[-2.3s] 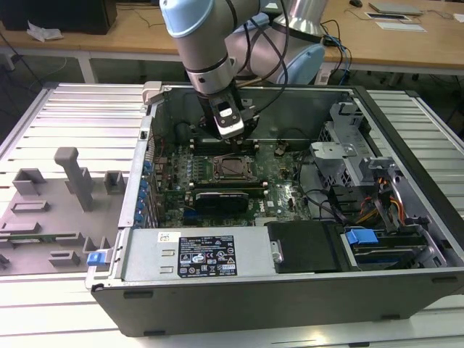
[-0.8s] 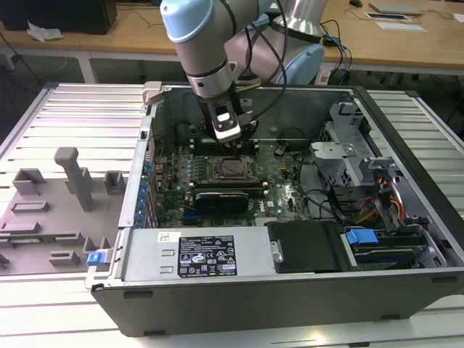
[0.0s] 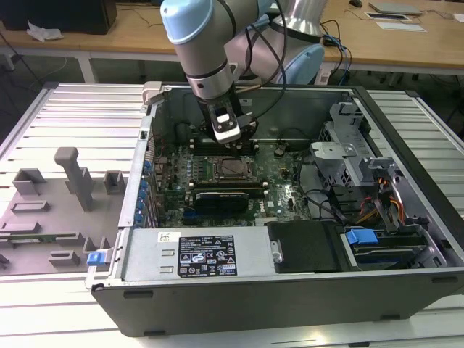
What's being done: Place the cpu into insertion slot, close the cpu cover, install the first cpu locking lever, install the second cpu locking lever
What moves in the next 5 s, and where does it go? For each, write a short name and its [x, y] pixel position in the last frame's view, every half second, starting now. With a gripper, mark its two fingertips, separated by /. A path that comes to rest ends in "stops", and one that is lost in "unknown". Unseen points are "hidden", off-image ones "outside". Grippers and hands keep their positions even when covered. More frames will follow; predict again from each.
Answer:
gripper: [238, 154]/[238, 154] [238, 155]/[238, 155] [238, 153]/[238, 153] [238, 150]/[238, 150] [239, 142]/[239, 142] [240, 137]/[240, 137] [239, 137]/[239, 137] [232, 138]/[232, 138] [228, 139]/[228, 139] [227, 140]/[226, 140] [224, 144]/[224, 144]

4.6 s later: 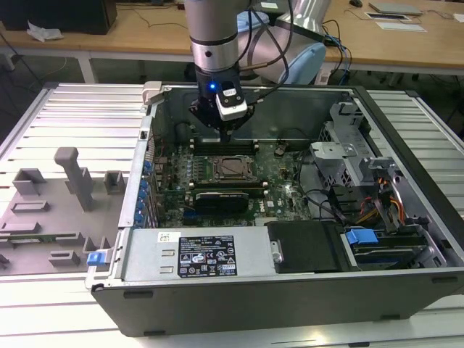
gripper: [226, 141]/[226, 141] [224, 145]/[223, 145] [223, 147]/[223, 147] [223, 150]/[223, 150] [223, 155]/[223, 155] [223, 158]/[223, 158] [224, 159]/[223, 159] [227, 159]/[226, 159] [233, 160]/[233, 160] stops

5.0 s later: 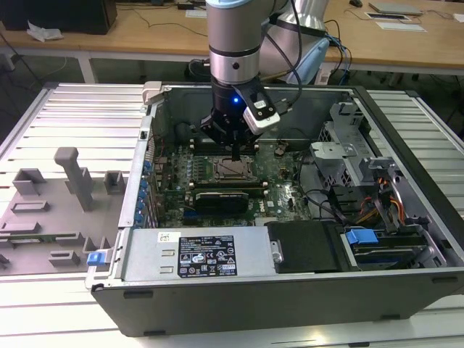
gripper: [236, 158]/[236, 158] [236, 158]/[236, 158] [236, 158]/[236, 158] [236, 157]/[236, 157] [236, 156]/[236, 156] [235, 158]/[235, 158] [234, 165]/[233, 165] [234, 167]/[233, 167] [233, 167]/[233, 167] [232, 168]/[231, 168] [230, 169]/[230, 169]

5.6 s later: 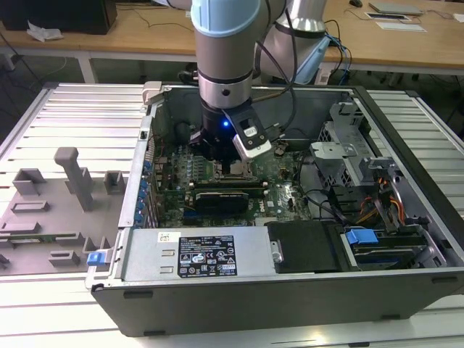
gripper: [227, 170]/[227, 170] [223, 174]/[222, 174] [221, 176]/[221, 176] [220, 177]/[219, 177] [217, 178]/[216, 178] [216, 180]/[216, 180] [215, 179]/[214, 179] [213, 178]/[213, 178] stops

